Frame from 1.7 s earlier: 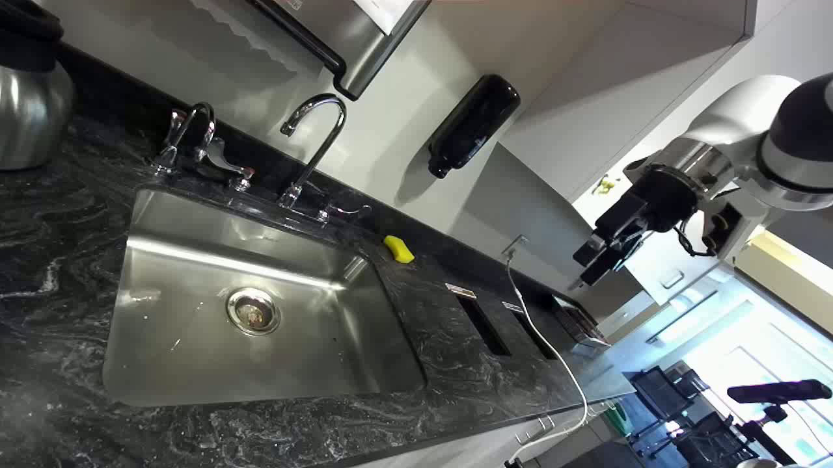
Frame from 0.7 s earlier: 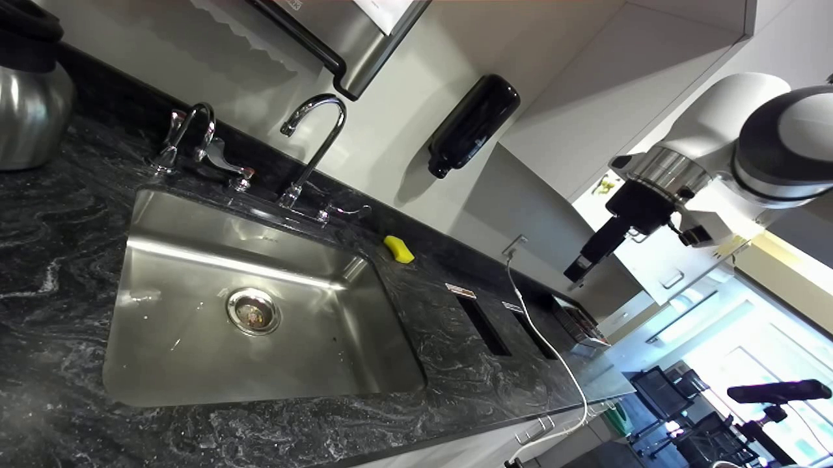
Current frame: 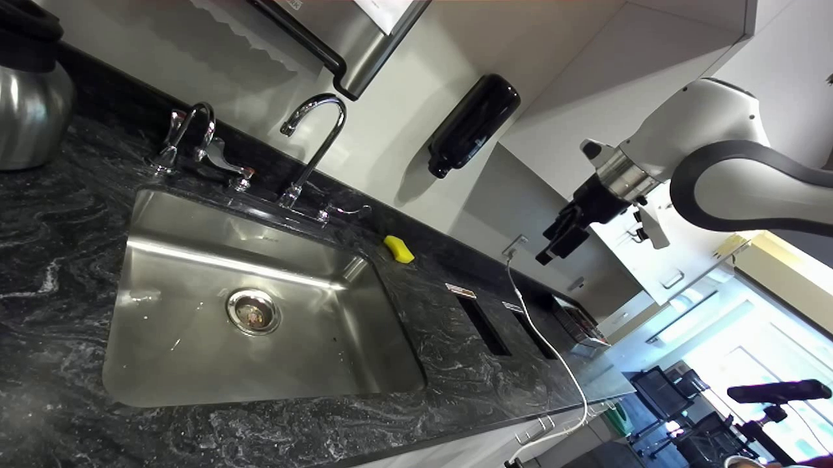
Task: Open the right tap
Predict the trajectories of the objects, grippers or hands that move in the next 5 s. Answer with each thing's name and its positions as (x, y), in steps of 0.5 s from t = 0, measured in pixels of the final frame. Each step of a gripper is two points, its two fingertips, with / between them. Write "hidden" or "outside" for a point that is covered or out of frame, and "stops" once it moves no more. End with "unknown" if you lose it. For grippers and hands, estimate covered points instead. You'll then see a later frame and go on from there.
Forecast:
gripper: (544, 236)/(538, 259) (540, 230)/(534, 255) (507, 201)/(503, 233) (465, 190)/(464, 227) (453, 194)/(452, 230) (444, 196)/(442, 230) (422, 191)/(420, 223) (402, 200)/(401, 231) (398, 201)/(399, 231) (392, 194)/(393, 226) (380, 190)/(382, 222)

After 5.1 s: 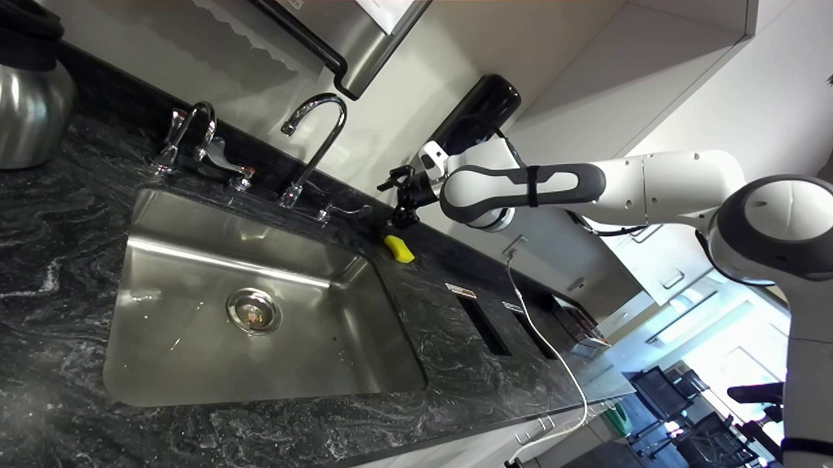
gripper: (378, 190)/(380, 222) (369, 191)/(370, 222) (361, 197)/(363, 228) (357, 204)/(360, 234) (354, 209)/(357, 232) (353, 210)/(354, 217) (353, 210)/(353, 216) (353, 211)/(353, 216) stops

